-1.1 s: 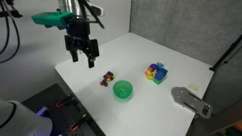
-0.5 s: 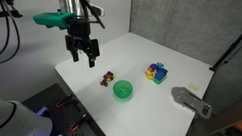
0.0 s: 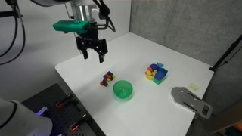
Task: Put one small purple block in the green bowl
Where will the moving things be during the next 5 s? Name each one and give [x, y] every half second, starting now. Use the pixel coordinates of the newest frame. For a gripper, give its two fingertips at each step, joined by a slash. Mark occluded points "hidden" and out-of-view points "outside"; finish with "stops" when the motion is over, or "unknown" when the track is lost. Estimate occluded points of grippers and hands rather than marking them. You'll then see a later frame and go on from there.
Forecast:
small purple block: [110, 73] [110, 73] [110, 73] [110, 73] [110, 73] [110, 73] [110, 73] [110, 73] [110, 73] [113, 72] [120, 76]
gripper: [101, 63]/[87, 59] [106, 61]/[93, 58] [108, 63]/[97, 60] [108, 67]/[99, 63] [108, 68]/[100, 64] [110, 72]/[103, 67] [111, 73]/[104, 69] [112, 73]/[106, 70] [111, 73]/[109, 71] [114, 71]/[112, 70] [123, 76]/[121, 74]

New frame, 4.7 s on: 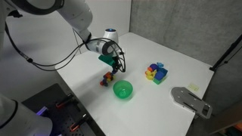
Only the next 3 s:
small purple block: [114, 72] [123, 79] [123, 88] [123, 91] stops
gripper: [117, 72]/[114, 71] [125, 79]/[123, 77] [125, 90]/[123, 87] [128, 88]/[122, 82] [125, 76]/[117, 69] [115, 66]/[105, 59] unknown

